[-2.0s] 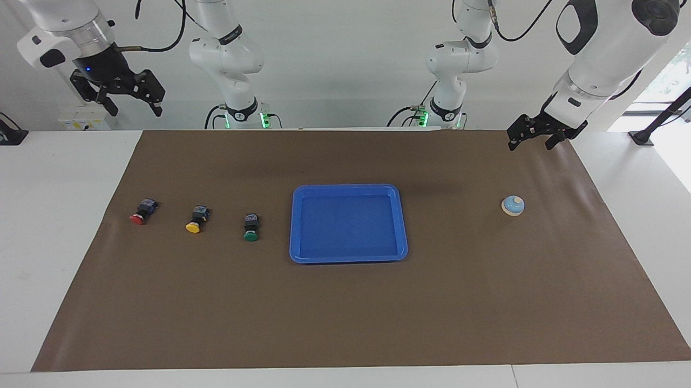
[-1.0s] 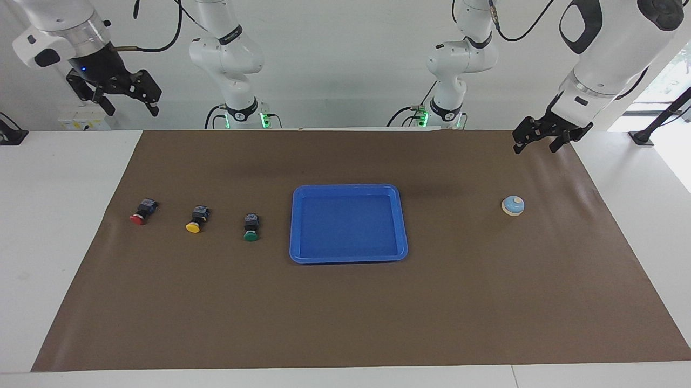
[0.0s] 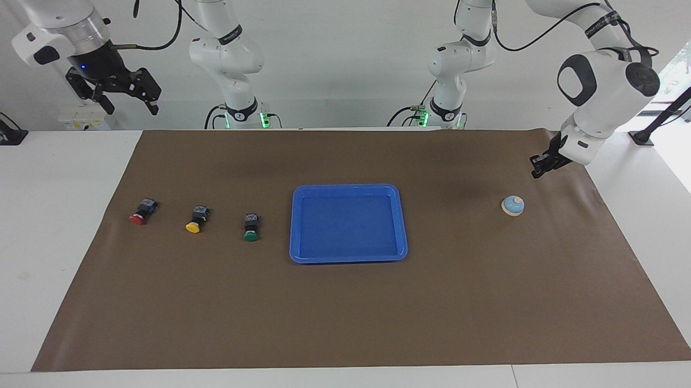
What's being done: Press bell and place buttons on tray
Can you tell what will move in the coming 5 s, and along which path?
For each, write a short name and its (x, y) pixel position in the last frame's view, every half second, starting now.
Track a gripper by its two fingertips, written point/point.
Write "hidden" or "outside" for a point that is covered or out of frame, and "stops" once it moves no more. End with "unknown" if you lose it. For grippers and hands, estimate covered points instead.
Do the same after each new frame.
robot's left gripper: (539, 174)/(539, 174) (522, 190)/(522, 190) (525, 194)/(525, 194) (521, 198)/(521, 198) (522, 198)/(522, 198) (543, 162)/(545, 162) (516, 137)/(542, 135) (503, 135)/(537, 133) stops
robot's right gripper: (112, 110)/(153, 111) (111, 110)/(152, 111) (110, 110)/(151, 111) (110, 110)/(151, 111) (111, 110)/(152, 111) (135, 134)/(175, 135) (193, 189)/(230, 190) (229, 229)/(262, 228) (236, 230)/(266, 229) stops

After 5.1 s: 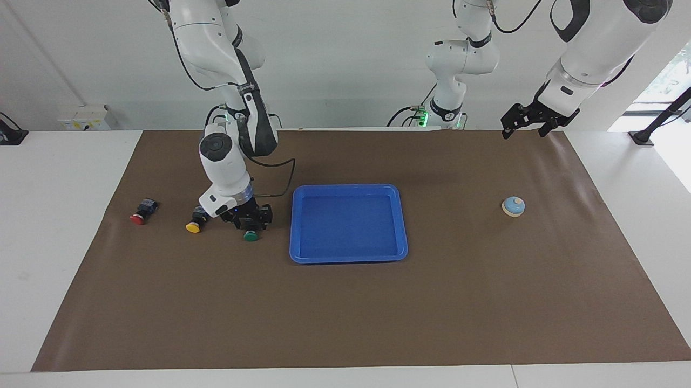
green push button: (250, 227) (253, 227) (268, 219) (311, 208) (321, 220) stops
robot's right gripper: (239, 227)/(264, 228) (249, 227)/(261, 228) (261, 215)/(274, 215) (307, 207)/(320, 208) (313, 221)/(325, 221) (308, 221)/(325, 222) (258, 203)/(287, 212) (196, 207)/(223, 218) (186, 219)/(212, 227) (187, 218)/(212, 223) (194, 222)/(205, 223)

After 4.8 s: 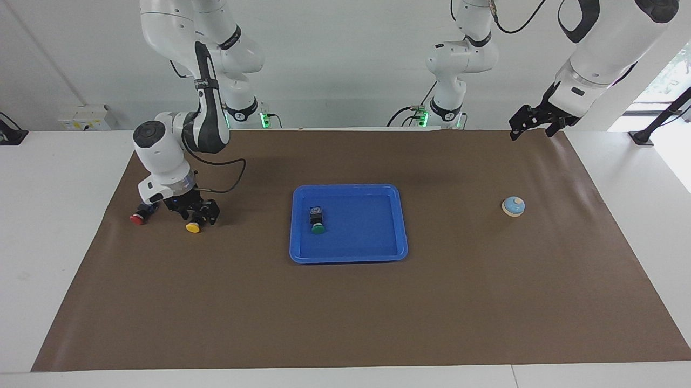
yellow push button: (198, 220) (215, 214) (281, 205) (333, 217) (343, 219) stops
robot's right gripper: (192, 221)/(206, 224) (195, 217)/(207, 219) (277, 205)/(291, 205) (334, 220)/(347, 218) (338, 224)/(349, 222) (322, 214)/(351, 213) (225, 197)/(258, 205) (149, 204)/(178, 215) (120, 204)/(147, 213) (131, 206)/(157, 214) (143, 210)/(154, 214)

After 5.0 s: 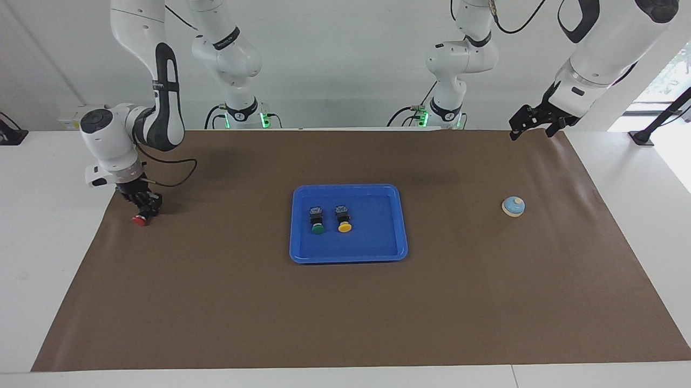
red push button: (145, 213) (158, 211) (266, 197) (329, 190) (362, 209) (371, 212) stops
robot's right gripper: (143, 210)/(154, 214) (157, 206)/(169, 209) (261, 191)/(276, 193) (335, 182)/(348, 181) (357, 209)/(370, 208) (363, 212)/(375, 210) (358, 211)/(381, 208) (322, 207)/(353, 210) (228, 193)/(263, 199) (151, 162)/(187, 161) (130, 132)/(167, 131)

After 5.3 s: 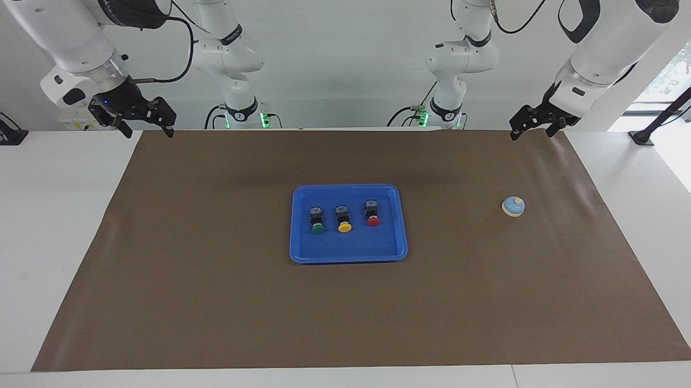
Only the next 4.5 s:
robot's left gripper: (527, 140)/(550, 137) (539, 181)/(539, 181) (528, 199)/(528, 199) (526, 199)/(526, 199) (524, 199)/(524, 199) (524, 199)/(524, 199) (538, 172)/(555, 169) (523, 141)/(556, 139) (527, 153)/(560, 152) (524, 157)/(559, 156)

